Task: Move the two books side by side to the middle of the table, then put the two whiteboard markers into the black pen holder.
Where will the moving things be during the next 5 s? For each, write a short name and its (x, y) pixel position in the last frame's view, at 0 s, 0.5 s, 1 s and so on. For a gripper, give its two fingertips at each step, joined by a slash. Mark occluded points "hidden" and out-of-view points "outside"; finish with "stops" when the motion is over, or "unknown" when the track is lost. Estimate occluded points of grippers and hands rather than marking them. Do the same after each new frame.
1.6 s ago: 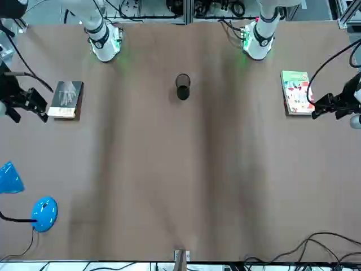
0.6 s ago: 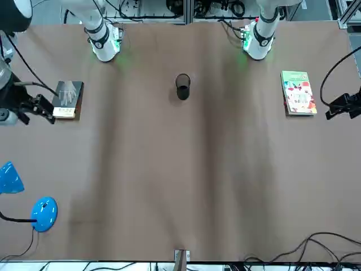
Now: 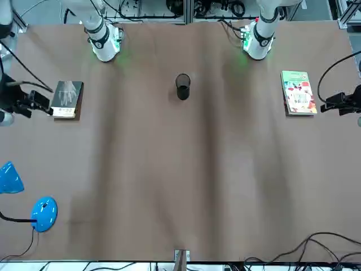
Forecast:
colorful green and pink book: (298, 93) (298, 93) (298, 93) (298, 93) (298, 93) (297, 92) (297, 92) (298, 94) (299, 97) (294, 103) (279, 116)
left gripper: (51, 115)/(52, 110) (45, 115)/(47, 105) (39, 115)/(41, 99) (44, 115)/(43, 99) (50, 114)/(48, 99) (48, 117)/(46, 102) (46, 119)/(44, 105) (46, 120)/(44, 106) (45, 121)/(44, 108) (46, 121)/(46, 109) (48, 120)/(52, 111)
right gripper: (322, 112)/(321, 107) (325, 111)/(321, 103) (329, 110)/(322, 99) (326, 109)/(320, 97) (316, 112)/(311, 102) (314, 111)/(309, 104) (312, 110)/(307, 105) (315, 111)/(310, 106) (318, 111)/(313, 107) (314, 118)/(309, 114) (299, 134)/(294, 131)

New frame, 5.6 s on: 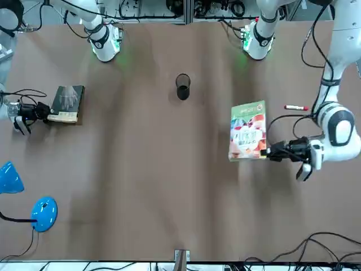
dark book with hand on cover: (67, 104) (52, 85) (37, 66) (29, 51) (52, 66) (97, 104) (129, 130) (156, 150) (161, 151) (167, 152) (170, 154)
colorful green and pink book: (248, 131) (230, 139) (212, 147) (204, 149) (202, 148) (202, 149) stops
left gripper: (52, 119)/(59, 113) (37, 105)/(42, 98) (21, 92)/(25, 82) (9, 82)/(14, 69) (30, 95)/(37, 84) (78, 128)/(88, 120) (114, 149)/(121, 145) (144, 166)/(149, 165) (151, 166)/(155, 164) (158, 166)/(162, 164) (159, 169)/(164, 166)
right gripper: (266, 155)/(261, 152) (246, 162)/(242, 160) (227, 169)/(223, 168) (218, 172)/(214, 171) (215, 171)/(211, 170) (222, 171)/(217, 168) (243, 171)/(236, 166) (264, 166)/(256, 160) (285, 146)/(279, 141) (305, 126)/(302, 121) (319, 115)/(317, 110)

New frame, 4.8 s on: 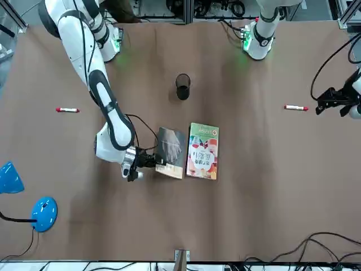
left gripper: (162, 165)/(166, 163) (155, 174)/(160, 169) (124, 176)/(135, 169) (100, 165)/(110, 153) (82, 151)/(92, 135) (73, 134)/(83, 116) (54, 126)/(62, 107) (50, 122)/(55, 103) (54, 120)/(59, 102) (59, 119)/(61, 102) (59, 117)/(61, 105)
right gripper: (318, 114)/(316, 109) (320, 116)/(319, 111) (314, 124)/(313, 119) (311, 122)/(310, 116) stops

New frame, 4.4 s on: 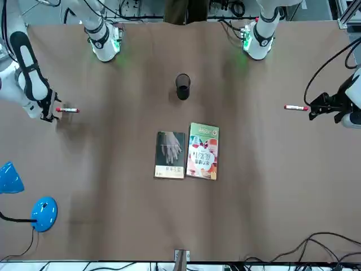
red-capped whiteboard marker: (68, 110) (67, 111) (67, 112) (70, 114) (87, 117) (123, 115) (155, 111) (165, 98) (174, 84) stops
left gripper: (59, 119)/(61, 102) (59, 117)/(61, 104) (59, 115)/(61, 107) (63, 114)/(64, 110) (82, 119)/(85, 114) (117, 118)/(119, 113) (147, 115)/(148, 109) (153, 101)/(154, 95) (165, 82)/(168, 78) (165, 81)/(169, 77) (166, 78)/(170, 75)
right gripper: (310, 120)/(309, 115) (310, 120)/(309, 115) (311, 120)/(309, 115) (313, 121)/(312, 115) (325, 123)/(324, 117) (322, 129)/(320, 124) (315, 134)/(313, 130) (308, 136)/(304, 132) (302, 135)/(298, 130) (299, 133)/(300, 117) (299, 128)/(300, 111)

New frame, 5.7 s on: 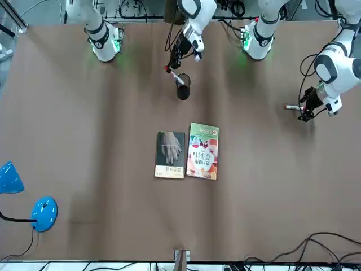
red-capped whiteboard marker: (174, 76) (176, 72) (179, 77) (182, 79) (184, 82) stops
red-capped whiteboard marker: (296, 108) (297, 108) (297, 110) (302, 116) (300, 117) (280, 110) (257, 98) (247, 93) (245, 98) (241, 95) (235, 84)
left gripper: (168, 72)/(171, 69) (170, 69)/(173, 66) (174, 74)/(177, 70) (175, 77)/(181, 71) (174, 82)/(183, 72) (158, 93)/(165, 84) (122, 112)/(127, 102) (83, 120)/(87, 109) (50, 119)/(51, 110) (35, 117)/(37, 112) (29, 120)/(31, 115)
right gripper: (300, 119)/(299, 102) (297, 117)/(296, 102) (299, 115)/(299, 109) (304, 120)/(305, 115) (302, 121)/(304, 116) (282, 114)/(285, 109) (257, 102)/(260, 97) (247, 97)/(250, 93) (246, 103)/(249, 99) (242, 101)/(246, 96) (235, 90)/(239, 85)

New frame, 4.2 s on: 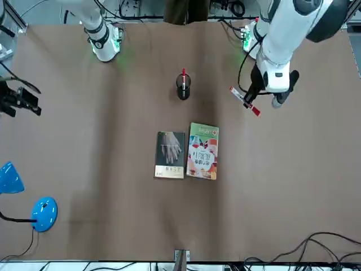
red-capped whiteboard marker: (245, 102) (239, 91) (233, 79) (226, 68) (216, 59) (209, 55) (204, 61) (197, 74) (193, 79) stops
left gripper: (39, 115)/(41, 110) (32, 118)/(34, 113) (26, 122)/(28, 116) (21, 127)/(24, 122) (23, 135)/(25, 129) (25, 140)/(28, 134) (26, 143)/(29, 138) stops
right gripper: (246, 107)/(249, 103) (239, 96)/(243, 92) (233, 85)/(237, 81) (225, 73)/(230, 69) (216, 65)/(220, 61) (210, 61)/(215, 57) (205, 66)/(209, 61) (199, 78)/(202, 72) (195, 81)/(199, 76) (193, 79)/(197, 74) (191, 79)/(194, 73)

